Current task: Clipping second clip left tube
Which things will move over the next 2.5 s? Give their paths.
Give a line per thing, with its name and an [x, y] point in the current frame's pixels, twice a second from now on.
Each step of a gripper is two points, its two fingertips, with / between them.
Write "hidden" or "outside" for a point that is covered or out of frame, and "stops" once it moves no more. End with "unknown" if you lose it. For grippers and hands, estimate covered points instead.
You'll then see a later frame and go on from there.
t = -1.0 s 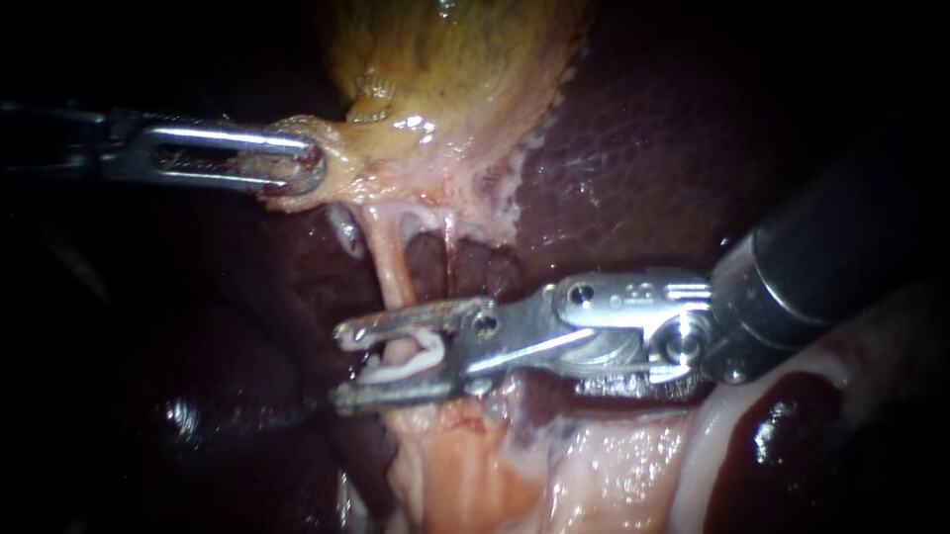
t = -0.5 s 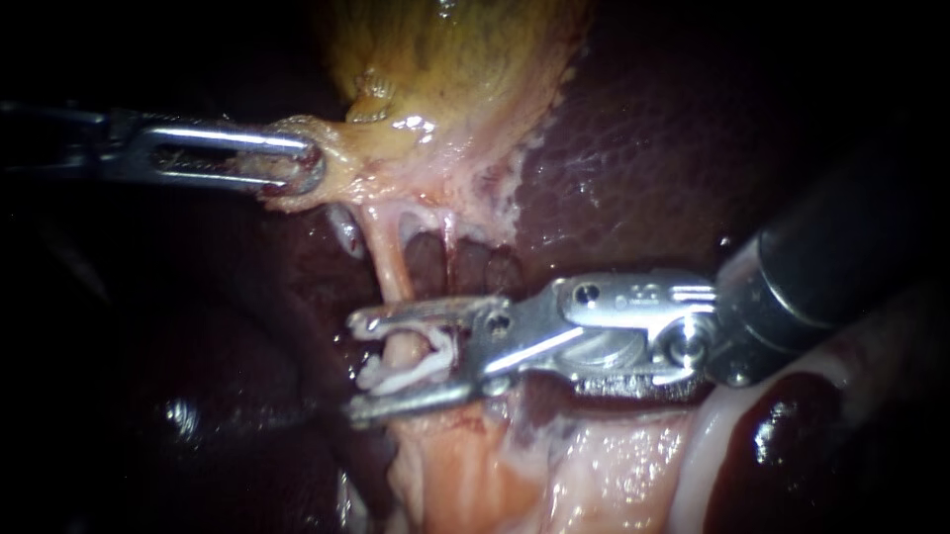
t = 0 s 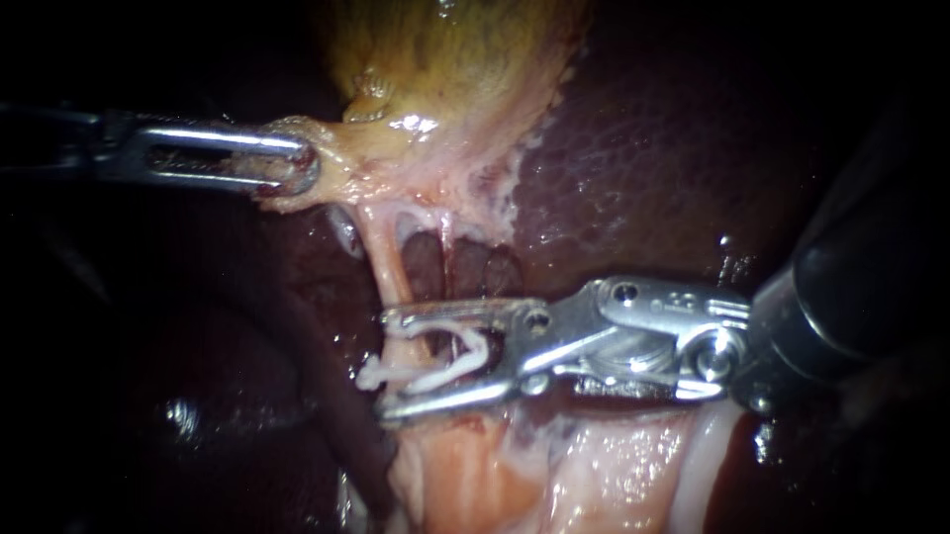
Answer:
white surgical clip: [444, 353] [481, 322] [446, 332] [412, 355] [402, 382] [403, 390]
thick pink tube: [392, 289] [390, 291] [389, 291] [390, 292] [384, 304] [382, 311]
right gripper: [382, 319]/[378, 412] [425, 294]/[416, 374] [394, 302]/[382, 381] [358, 327]/[347, 402] [339, 352]/[335, 433] [336, 371]/[333, 438]

